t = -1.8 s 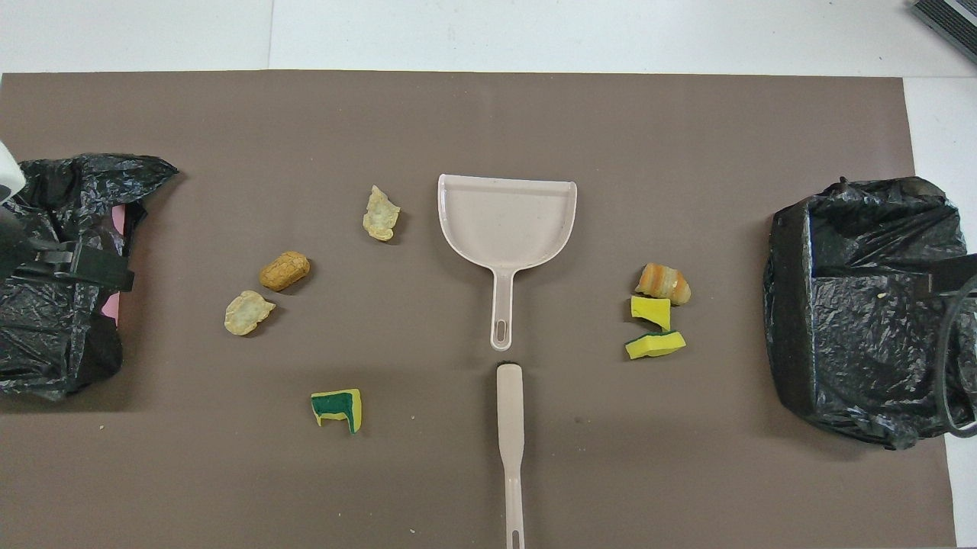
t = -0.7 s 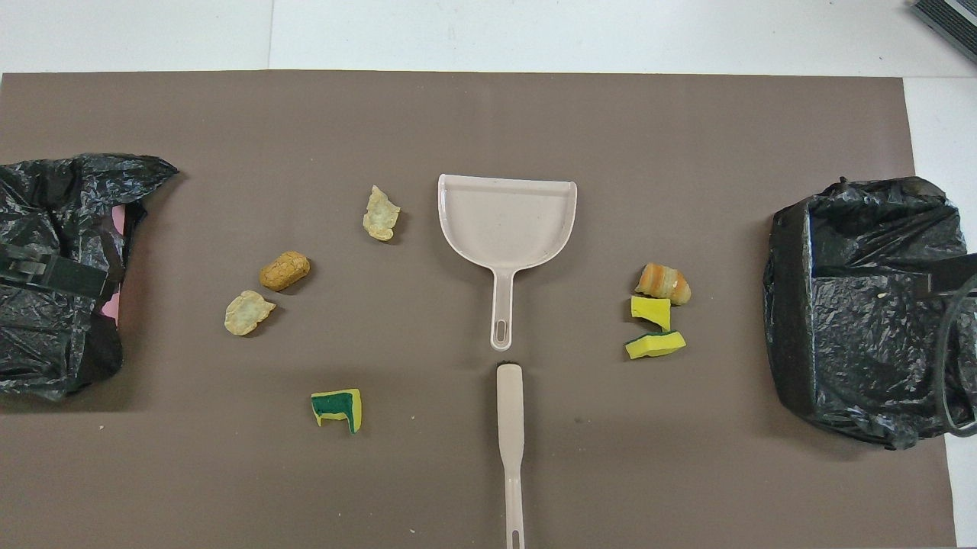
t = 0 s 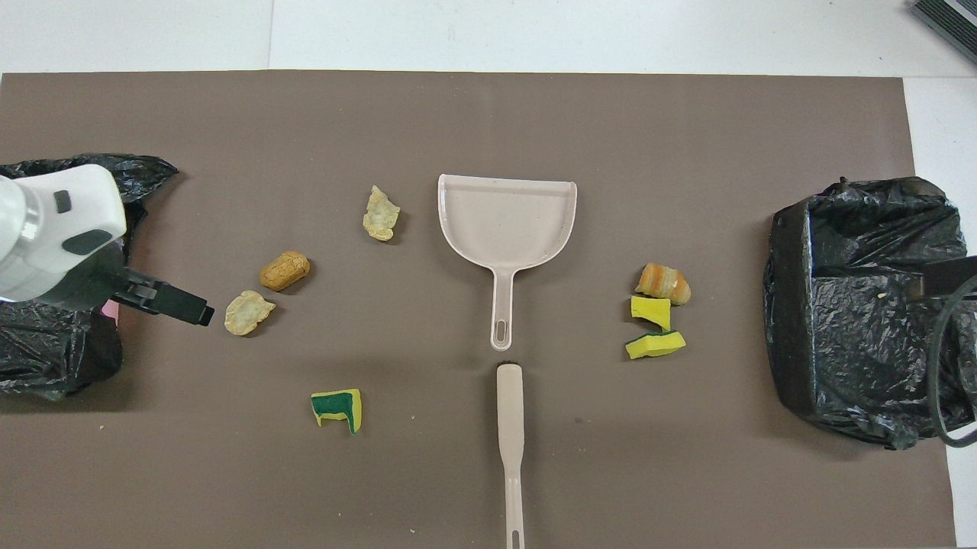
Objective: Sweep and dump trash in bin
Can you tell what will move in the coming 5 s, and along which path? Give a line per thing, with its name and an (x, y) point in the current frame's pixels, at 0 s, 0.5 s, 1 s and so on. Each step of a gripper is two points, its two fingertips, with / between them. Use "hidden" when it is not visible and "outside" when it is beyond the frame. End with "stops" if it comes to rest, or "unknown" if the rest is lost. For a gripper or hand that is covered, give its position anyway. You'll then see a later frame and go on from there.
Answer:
beige hand brush: (511, 454) (511, 454) (511, 454) (511, 454) (511, 455) (517, 457) (469, 447) (387, 400) (296, 339) (209, 300) (181, 295)
robot's left gripper: (201, 313)/(139, 294) (318, 350)/(261, 328) (436, 407)/(378, 387) (529, 479)/(469, 462) (542, 492)/(487, 477) (520, 488)/(504, 483) (474, 479)/(457, 476) (396, 431)/(379, 433) (304, 360)/(285, 362) (209, 318)/(191, 318) (167, 317)/(150, 314)
robot's right gripper: outside/(916, 288) outside/(916, 288) outside/(917, 289) outside/(917, 290) outside/(915, 307) outside/(916, 308) outside/(913, 309) (888, 298)/(800, 291) (685, 262)/(617, 251) (540, 289)/(481, 283) (524, 298)/(475, 293)

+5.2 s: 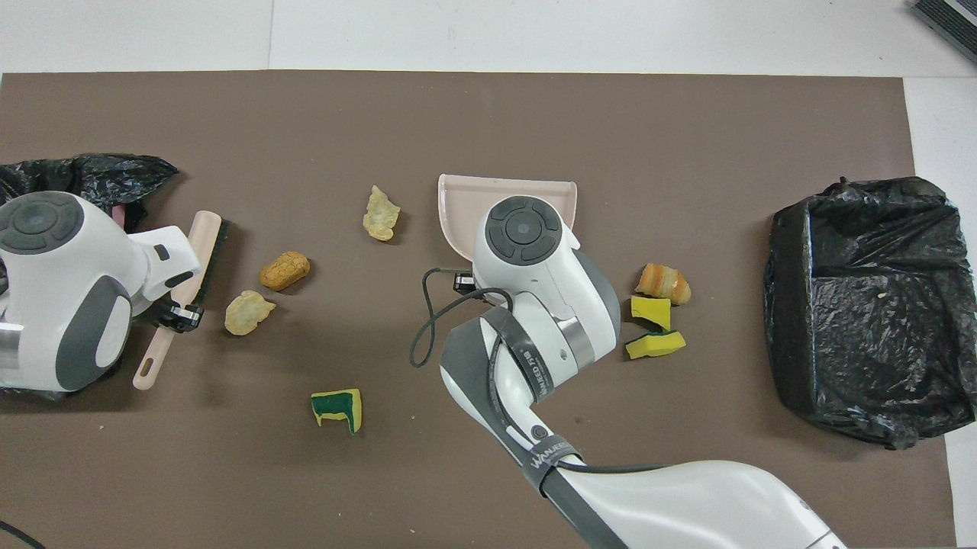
beige dustpan: (507, 236) (486, 219) (477, 281) (486, 319) (476, 345) stops
beige hand brush: (179, 297) (239, 317) (300, 323) (291, 271) (307, 234) (325, 244) (331, 279) (323, 293) (298, 317) (343, 350) (392, 384)
pale pointed bread scrap: (382, 215) (382, 215) (382, 215) (382, 215) (382, 215) (390, 236) (398, 278) (403, 285) (403, 286) (430, 304) (491, 344)
pale rounded bread scrap: (247, 313) (278, 320) (335, 339) (328, 332) (328, 332) (328, 332) (328, 332) (327, 331) (321, 328) (307, 338) (301, 334)
brown nugget: (284, 271) (303, 277) (372, 310) (372, 310) (372, 310) (372, 310) (375, 321) (377, 326) (377, 326) (400, 345) (453, 390)
robot's left gripper: (179, 323)/(162, 320) (232, 343)/(218, 336) (293, 358)/(280, 348) (279, 300)/(265, 291) (295, 260)/(283, 251) (307, 262)/(297, 250) (311, 297)/(305, 284) (294, 323)/(284, 310) (283, 338)/(270, 330) (332, 371)/(321, 360) (379, 407)/(368, 395)
robot's right gripper: (512, 297)/(486, 294) (523, 280)/(505, 286) (553, 300)/(544, 317) (561, 308)/(560, 327) (553, 336)/(552, 355) stops

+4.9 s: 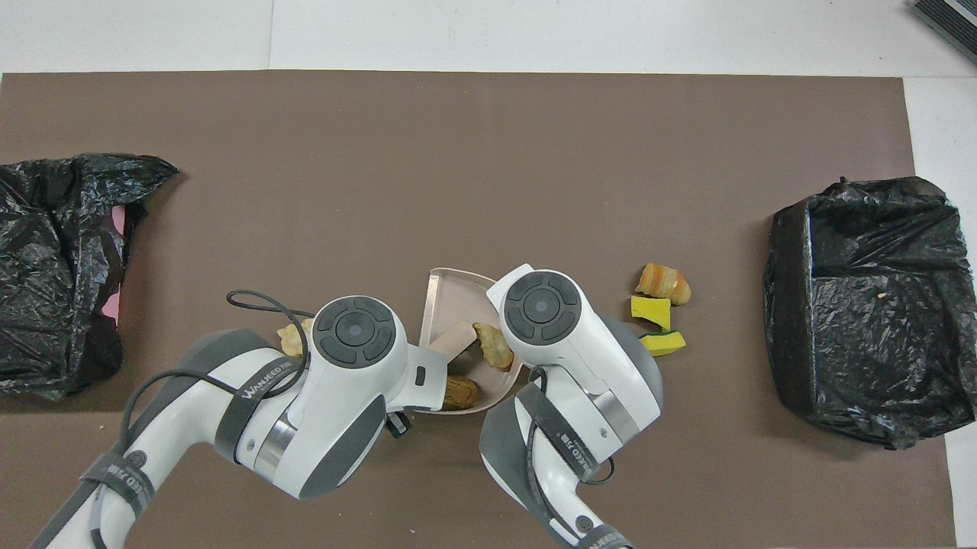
beige hand brush: (409, 389) (344, 371) (292, 400) (294, 426) (335, 422) (402, 403) (432, 370) (376, 330) (327, 320) (385, 353) (396, 361)
pale pointed bread scrap: (493, 345) (484, 342) (484, 342) (484, 342) (484, 342) (482, 337) (476, 319) (475, 317) (477, 316) (482, 313) (500, 303)
pale rounded bread scrap: (301, 334) hidden hidden (308, 334) (338, 312) (364, 302) (366, 311) hidden (385, 306) (432, 315) (463, 313)
brown nugget: (453, 392) (452, 386) (452, 386) (452, 386) (452, 386) (472, 381) (501, 358) (502, 355) (502, 355) (502, 355) (513, 351)
green and yellow sponge piece: hidden (337, 407) (337, 407) (337, 407) (369, 400) (426, 391) (467, 375) (458, 363) (456, 363) (456, 363) (468, 355)
robot's left gripper: (382, 409)/(372, 396) (340, 398)/(325, 389) (273, 426)/(253, 429) (281, 459)/(263, 465) (357, 438)/(341, 443) (413, 422)/(396, 424) (461, 388)/(445, 390) (388, 352)/(372, 355) (314, 339)/(298, 341) (381, 373)/(366, 371) (401, 385)/(386, 382)

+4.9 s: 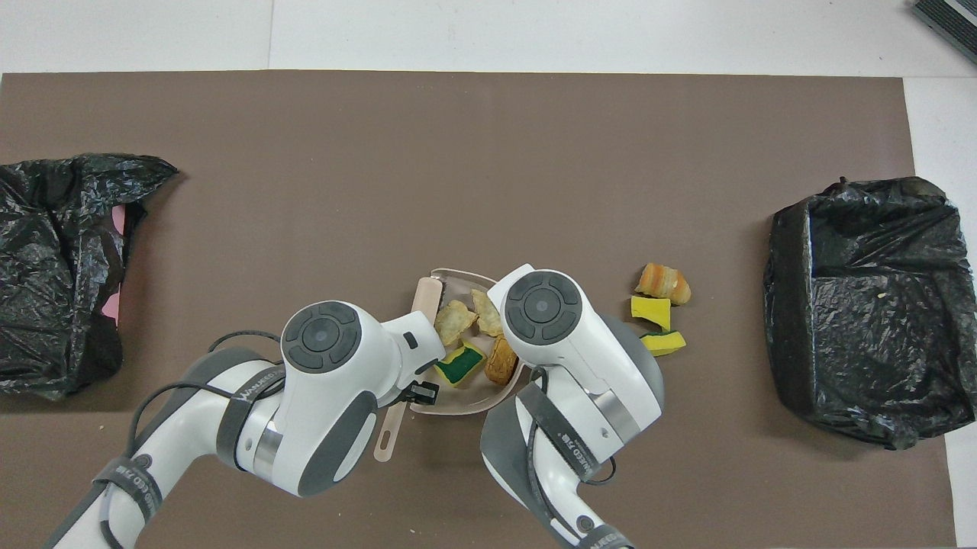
beige dustpan: (475, 345) (517, 312) (603, 276) (751, 258) (880, 284) (956, 317) (955, 322) (944, 317) (956, 310) (956, 284) (906, 241)
beige hand brush: (409, 368) (359, 343) (352, 347) (412, 403) (443, 437) stops
pale pointed bread scrap: (488, 311) (531, 280) (616, 245) (761, 227) (892, 251) (967, 280) (943, 283) (888, 284) (860, 289) (871, 283) hidden
pale rounded bread scrap: (453, 322) (490, 287) (571, 249) (715, 230) (849, 256) (927, 292) (902, 302) (848, 299) (823, 294) stops
brown nugget: (502, 358) (542, 330) (625, 300) (768, 287) (899, 314) (975, 343) hidden (904, 336) (855, 346) stops
green and yellow sponge piece: (459, 363) (493, 332) (571, 298) (712, 282) (849, 309) (936, 342) (917, 347) (861, 358) (838, 383) stops
robot's left gripper: (411, 392)/(395, 388) (350, 357)/(335, 355) (350, 363)/(334, 363) (435, 440)/(418, 442) (455, 458)/(439, 461) (451, 427)/(401, 431) (378, 340)/(319, 341) (246, 279)/(182, 276) (138, 266)/(68, 264) (92, 248)/(18, 256) (43, 255)/outside
robot's right gripper: (555, 343)/(553, 361) (568, 335)/(565, 354) (685, 285)/(680, 306) (851, 273)/(845, 295) outside outside outside outside outside outside outside

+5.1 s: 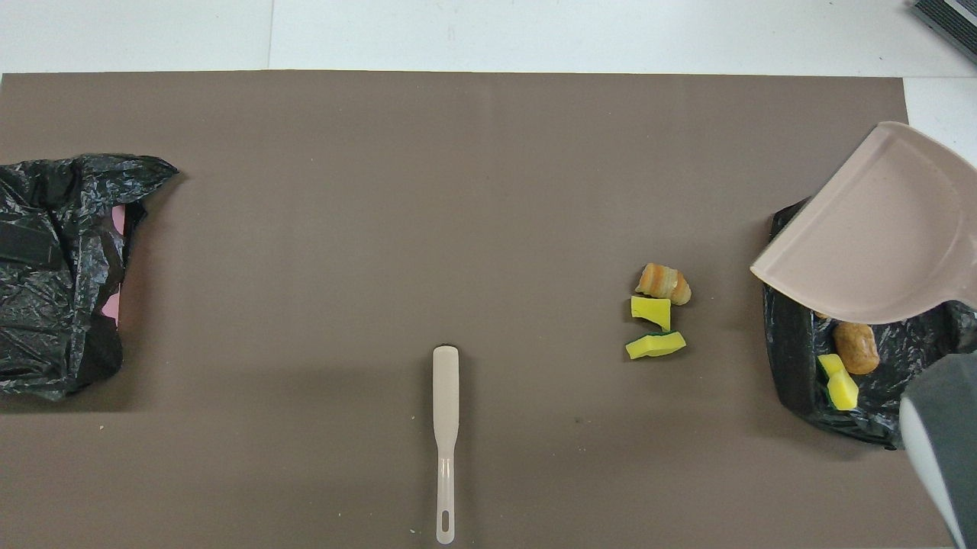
beige dustpan: (892, 235) (800, 226) (645, 243) (512, 234) (452, 216) (444, 221) stops
beige hand brush: (446, 439) (446, 439) (446, 439) (446, 439) (446, 439) (446, 439) (446, 439) (446, 439) (446, 439) (446, 439) (498, 420)
robot's left gripper: (50, 260)/outside (68, 272)/outside (69, 272)/outside (70, 272)/outside (72, 273)/outside (73, 274)/outside (73, 274)/outside (74, 275)/outside (128, 287)/(51, 282) (210, 274)/(138, 270) (296, 245)/(230, 246)
robot's right gripper: outside (870, 308)/(844, 321) (674, 323)/(650, 326) (515, 307)/(494, 306) (454, 282)/(435, 281) (462, 281)/(414, 276) (477, 325)/(413, 323) (481, 462)/(418, 468) (481, 477)/(423, 481) (466, 489)/(437, 492) (469, 478)/(453, 479)

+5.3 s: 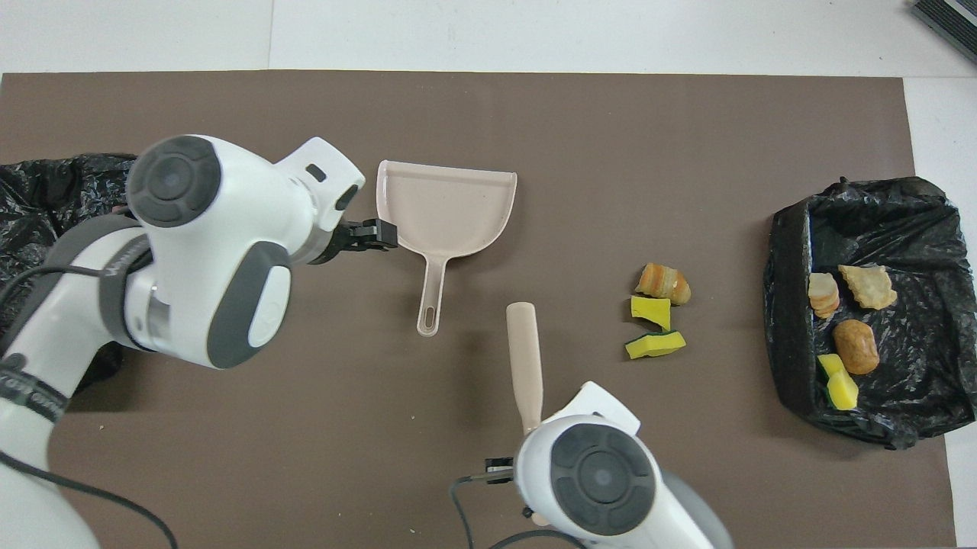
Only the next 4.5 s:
beige dustpan: (444, 223) (444, 223) (444, 223) (429, 207) (411, 184) (428, 212) (452, 281) (474, 316) (491, 336) (487, 328)
beige hand brush: (530, 409) (643, 364) (734, 325) (702, 338) (670, 350) (695, 361) (677, 375) (621, 374) (576, 366) (619, 336)
striped croissant piece: (663, 282) (663, 282) (663, 282) (649, 283) (631, 284) (615, 286) (611, 285) (589, 273) (566, 261) (565, 262)
short yellow sponge piece: (650, 311) (650, 311) (650, 311) (638, 312) (622, 314) (609, 318) (608, 319) (563, 315) (513, 310) (489, 299)
long yellow sponge piece: (655, 346) (655, 346) (655, 346) (642, 346) (625, 344) (620, 344) (619, 345) (569, 342) (516, 340) (499, 335)
robot's left gripper: (380, 240)/(318, 245) (455, 277)/(398, 276) (458, 290)/(420, 289) (426, 294)/(407, 292) (385, 260)/(365, 254) (363, 272)/(349, 258) (354, 313)/(348, 294) (408, 361)/(404, 341) (408, 361)/(405, 341) (401, 355)/(396, 337)
robot's right gripper: (540, 464)/(522, 465) (728, 398)/(709, 402) (760, 367)/(742, 371) (735, 383)/(718, 386) (687, 394)/(671, 395) (713, 404)/(695, 406) (700, 422)/(684, 425) (653, 416)/(637, 419) (580, 411)/(566, 415) (648, 386)/(633, 391)

